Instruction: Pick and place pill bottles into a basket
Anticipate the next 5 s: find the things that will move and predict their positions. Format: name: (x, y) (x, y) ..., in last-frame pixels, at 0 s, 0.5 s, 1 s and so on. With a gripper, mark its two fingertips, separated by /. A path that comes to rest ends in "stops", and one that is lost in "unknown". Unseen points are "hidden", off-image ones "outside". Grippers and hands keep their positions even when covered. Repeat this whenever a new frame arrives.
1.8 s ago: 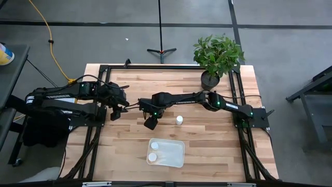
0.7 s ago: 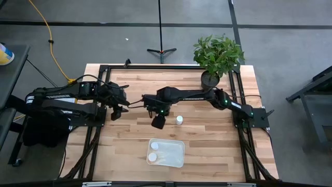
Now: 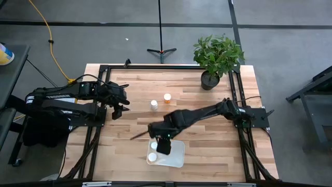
robot's right gripper: (162, 143)/(164, 136) (162, 151)/(165, 144) (163, 153)/(166, 147) (162, 151)/(165, 144) (161, 152)/(164, 144) (160, 150)/(163, 142) (149, 132)/(152, 123) (151, 114)/(154, 106) (153, 101)/(157, 93) (154, 101)/(159, 95) (153, 106)/(158, 99)

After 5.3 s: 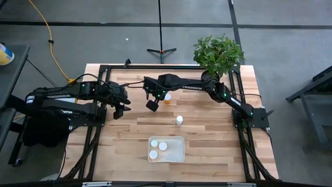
robot's right gripper: (151, 106)/(158, 97) (151, 108)/(157, 99) (150, 111)/(155, 102) (152, 110)/(155, 104) (152, 110)/(154, 105) (156, 105)/(158, 100) (162, 114)/(163, 109) (165, 132)/(165, 126) (163, 143)/(165, 137) (163, 156)/(166, 150) (162, 159)/(165, 154)

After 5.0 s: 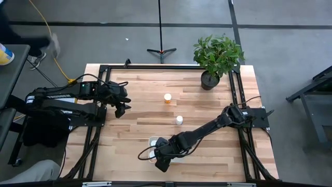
robot's right gripper: (162, 159)/(165, 154) (162, 160)/(166, 154) (161, 163)/(166, 154) (161, 161)/(165, 153) (161, 133)/(165, 124) (171, 118)/(174, 109) (174, 119)/(177, 110) (178, 121)/(183, 111) (177, 123)/(182, 114) stops

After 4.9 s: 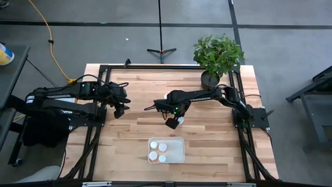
robot's right gripper: (177, 123)/(183, 114) (178, 125)/(183, 116) (178, 125)/(183, 116) (179, 123)/(182, 118) (181, 123)/(184, 118) (180, 120)/(182, 116) (174, 128)/(175, 123) (175, 141)/(177, 136) (174, 146)/(176, 141) (171, 148)/(173, 143) (172, 149)/(174, 144)

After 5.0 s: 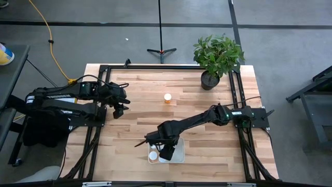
robot's right gripper: (172, 149)/(174, 144) (171, 150)/(174, 142) (172, 153)/(177, 142) (170, 150)/(174, 138) (159, 130)/(163, 118) (163, 107)/(170, 97) (165, 98)/(172, 90) (165, 101)/(171, 92) (164, 102)/(171, 93) (165, 101)/(172, 91) (166, 106)/(172, 97)

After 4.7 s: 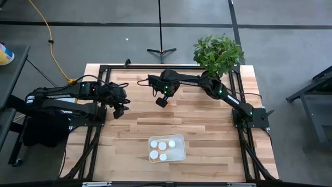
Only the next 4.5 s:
robot's right gripper: (166, 104)/(172, 94) (164, 106)/(170, 97) (166, 104)/(169, 99) (166, 104)/(169, 100) (168, 104)/(171, 100) (170, 107)/(173, 102) (173, 121)/(175, 115) (174, 136)/(177, 130) (170, 153)/(174, 147) (171, 160)/(175, 154)

